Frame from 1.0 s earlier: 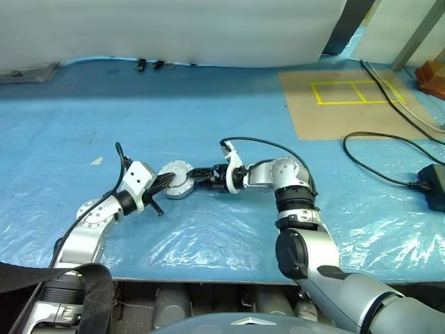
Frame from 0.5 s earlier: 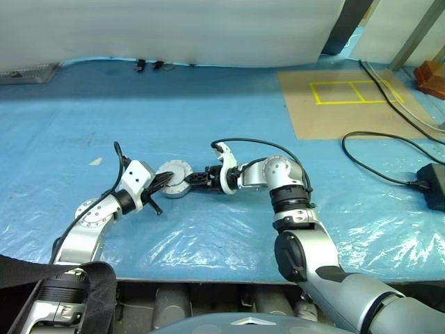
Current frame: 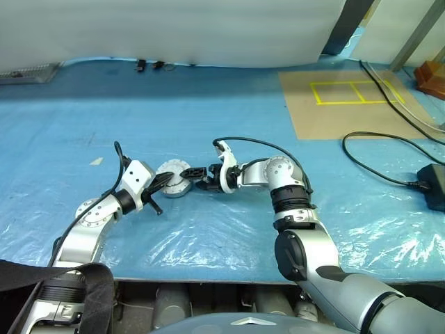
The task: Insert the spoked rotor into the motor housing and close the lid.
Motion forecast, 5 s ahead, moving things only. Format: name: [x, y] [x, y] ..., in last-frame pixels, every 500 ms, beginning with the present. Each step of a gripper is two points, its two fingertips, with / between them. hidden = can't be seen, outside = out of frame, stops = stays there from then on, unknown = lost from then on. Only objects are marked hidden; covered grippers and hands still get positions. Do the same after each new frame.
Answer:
round silver motor housing: [175, 178] [174, 178] [171, 177] [170, 177] [166, 174] [154, 139] [147, 140] [143, 140] [148, 142] [121, 144] [94, 154]
left gripper: [171, 172]/[174, 173] [169, 172]/[172, 174] [166, 170]/[169, 171] [162, 170]/[165, 171] [137, 157]/[140, 157] [119, 153]/[119, 158] [135, 144]/[137, 154] [143, 135]/[144, 148] [147, 134]/[148, 148] [119, 135]/[121, 148] [91, 143]/[94, 156]
right gripper: [179, 175]/[193, 183] [179, 170]/[190, 181] [179, 171]/[185, 178] [178, 171]/[183, 176] [176, 167]/[180, 173] [167, 138]/[171, 144] [162, 139]/[166, 144] [160, 138]/[164, 144] [162, 130]/[168, 140] [163, 126]/[171, 136] [158, 124]/[165, 130]

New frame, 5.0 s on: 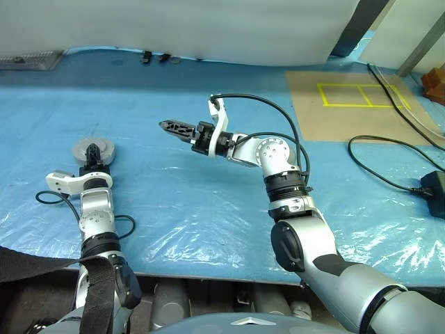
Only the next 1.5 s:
left gripper: [93, 143]/[95, 156] [67, 144]/[77, 164] [115, 150]/[140, 164] [148, 156]/[174, 171]
right gripper: [159, 124]/[165, 130] [156, 128]/[161, 134] [200, 140]/[189, 158] [215, 151]/[202, 175]

